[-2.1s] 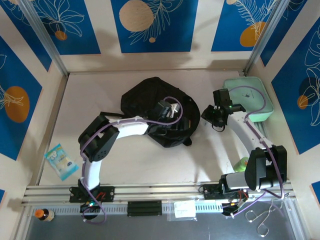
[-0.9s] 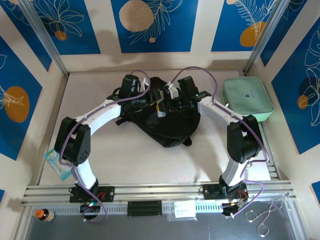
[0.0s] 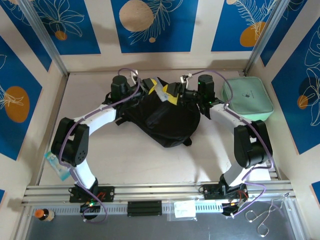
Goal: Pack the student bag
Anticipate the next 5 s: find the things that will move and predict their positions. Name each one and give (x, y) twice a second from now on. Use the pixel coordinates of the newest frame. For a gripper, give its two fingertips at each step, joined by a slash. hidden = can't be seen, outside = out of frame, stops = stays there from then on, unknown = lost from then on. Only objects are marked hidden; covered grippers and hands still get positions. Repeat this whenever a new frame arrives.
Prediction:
translucent pencil case: (159, 89) (158, 88) (161, 90) (175, 98) (175, 101) (173, 109) (173, 114) (173, 116) (173, 116) (173, 116) (164, 107)
robot's left gripper: (155, 84)/(156, 83) (153, 81)/(153, 80) (144, 97)/(150, 89) (150, 109)/(157, 108) (161, 112)/(161, 112) (164, 115)/(165, 115) (157, 112)/(161, 112) (150, 109)/(158, 109) (152, 109)/(158, 110) (155, 105)/(155, 105) (157, 104)/(157, 104)
robot's right gripper: (163, 90)/(167, 97) (160, 90)/(162, 93) (165, 94)/(166, 96) (177, 102)/(178, 104) (174, 102)/(175, 104) (172, 110)/(174, 112) (176, 119)/(177, 121) (175, 118)/(176, 120) (175, 119)/(176, 120) (175, 119)/(176, 121) (169, 110)/(170, 112)

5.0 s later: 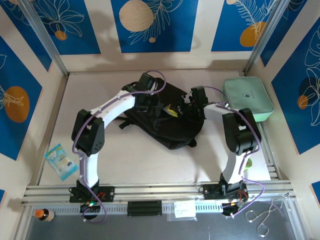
black backpack: (164, 113) (164, 113) (165, 113) (164, 113) (164, 113) (163, 113) (164, 113) (165, 113) (166, 112) (164, 108) (160, 106)
robot's left gripper: (157, 104)/(157, 104) (157, 105)/(157, 105) (157, 105)/(157, 105) (147, 107)/(156, 105) (116, 112)/(129, 105) (111, 113)/(124, 106) (126, 116)/(135, 109) (149, 119)/(153, 116) (150, 119)/(150, 119) (141, 104)/(141, 104) (109, 93)/(125, 87)
robot's right gripper: (169, 110)/(170, 112) (174, 111)/(178, 115) (166, 109)/(166, 109) (169, 108)/(174, 110) (148, 120)/(155, 115) (151, 121)/(153, 118) (157, 112)/(157, 112) (157, 111)/(157, 111) (175, 99)/(175, 99) (179, 94)/(179, 94) (184, 85)/(201, 88)

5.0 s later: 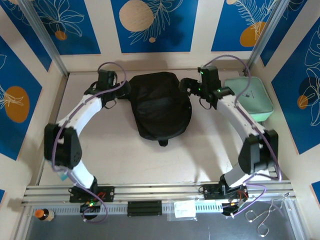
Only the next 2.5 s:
robot's left gripper: (110, 93)/(125, 87) (77, 120)/(96, 114) (86, 117)/(104, 117) (93, 115)/(110, 116) stops
robot's right gripper: (184, 85)/(200, 88) (202, 112)/(219, 112) (205, 113)/(222, 113) (201, 112)/(217, 111) stops

